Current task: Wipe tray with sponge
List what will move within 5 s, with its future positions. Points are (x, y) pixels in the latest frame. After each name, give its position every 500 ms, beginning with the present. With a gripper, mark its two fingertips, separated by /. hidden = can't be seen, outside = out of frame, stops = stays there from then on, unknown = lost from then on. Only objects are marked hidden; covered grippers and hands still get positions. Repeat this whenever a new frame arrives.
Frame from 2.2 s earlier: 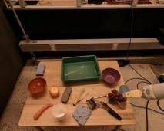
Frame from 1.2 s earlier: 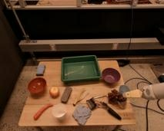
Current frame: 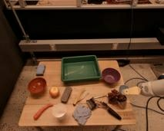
robot's right gripper: (135, 92)/(123, 93) (129, 74)/(117, 76) (109, 63)/(96, 68) (106, 63)/(93, 68) (106, 63)/(93, 68) (97, 54)/(85, 59) (77, 43)/(63, 49) (59, 40)/(44, 48) (55, 40)/(40, 48) (55, 39)/(40, 47) (40, 40)/(24, 49)

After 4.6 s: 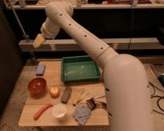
robot's right gripper: (53, 38)/(38, 46) (38, 42)/(22, 51) (39, 54)/(23, 62) (40, 56)/(24, 63) (44, 57)/(27, 61) (47, 59)/(31, 61) (47, 61)/(32, 63) (49, 62)/(35, 65) (46, 60)/(31, 64) (47, 62)/(33, 66) (47, 63)/(33, 67)

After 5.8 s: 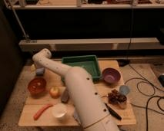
blue sponge: (41, 70) (40, 70) (40, 71) (40, 71) (44, 64) (57, 58) (69, 59) (77, 63) (76, 66) (74, 72) (77, 74)
robot's right gripper: (45, 64)/(31, 70) (45, 66)/(31, 71) (44, 68)/(33, 72) (40, 70)/(38, 71) (42, 63)/(41, 63) (55, 58)/(54, 58) (68, 58)/(67, 58) (77, 63)/(76, 63) (74, 64)/(73, 64) (71, 73)/(70, 73) (73, 76)/(73, 76)

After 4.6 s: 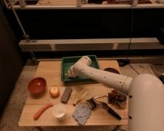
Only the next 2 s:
blue sponge: (73, 73) (78, 75) (85, 72) (84, 70) (80, 69)
robot's right gripper: (71, 74)/(71, 74) (75, 76)/(74, 76) (83, 72)/(82, 72) (82, 68)/(82, 68) (78, 67)/(77, 67)

